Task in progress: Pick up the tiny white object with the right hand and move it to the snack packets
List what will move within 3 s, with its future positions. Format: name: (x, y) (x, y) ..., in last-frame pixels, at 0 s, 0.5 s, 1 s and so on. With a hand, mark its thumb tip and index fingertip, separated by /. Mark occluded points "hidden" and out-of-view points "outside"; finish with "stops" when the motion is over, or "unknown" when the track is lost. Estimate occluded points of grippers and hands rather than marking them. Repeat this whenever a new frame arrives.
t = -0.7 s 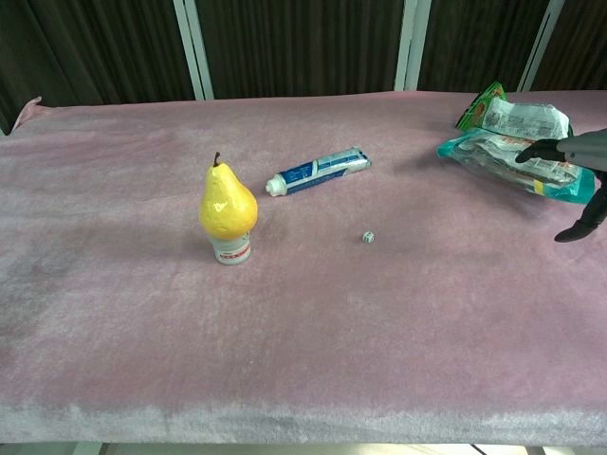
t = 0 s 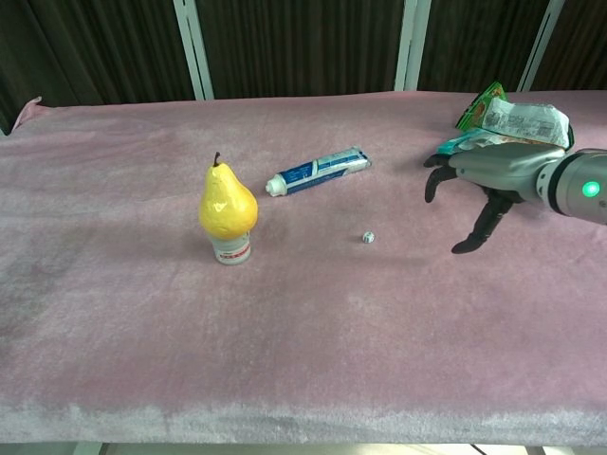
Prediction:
tiny white die: (368, 237) (368, 237) (368, 237) (368, 238) (374, 223) (434, 162) (530, 194)
right robot hand: (452, 250)/(428, 201) (373, 240)/(371, 220) (364, 245)/(367, 230) (364, 244)/(372, 235) (369, 228)/(380, 220) (422, 158)/(425, 131) (489, 147)/(466, 51)

